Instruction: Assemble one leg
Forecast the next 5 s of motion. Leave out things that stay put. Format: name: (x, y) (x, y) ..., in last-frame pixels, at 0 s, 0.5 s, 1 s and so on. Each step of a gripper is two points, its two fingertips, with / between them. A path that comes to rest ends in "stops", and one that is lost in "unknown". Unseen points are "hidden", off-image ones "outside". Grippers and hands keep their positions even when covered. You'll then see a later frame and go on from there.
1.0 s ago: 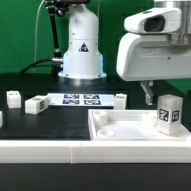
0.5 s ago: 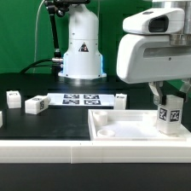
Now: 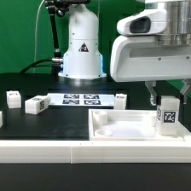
white table leg with tags: (168, 116) (170, 117) (170, 118) (171, 118) (171, 118) (170, 118) (169, 118) (169, 118) (170, 118) stops
gripper: (161, 104)/(177, 103) (163, 105)/(180, 106) (165, 104)/(179, 107) (156, 102)/(189, 106) (153, 104)/(189, 104) (153, 109)/(184, 105) (162, 108)/(175, 106) (160, 108)/(177, 108) (164, 108)/(180, 110) (161, 107)/(181, 110) (152, 106)/(189, 108)

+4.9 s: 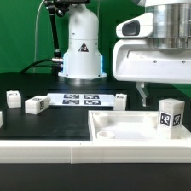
gripper: (152, 106)/(189, 109) (153, 107)/(189, 106) (157, 110)/(187, 108) (165, 110)/(179, 109) (162, 110)/(178, 109) (162, 109)/(178, 111) (162, 108)/(177, 111) (152, 107)/(188, 111) (154, 110)/outside (159, 110)/(189, 108) (166, 109)/(180, 108)

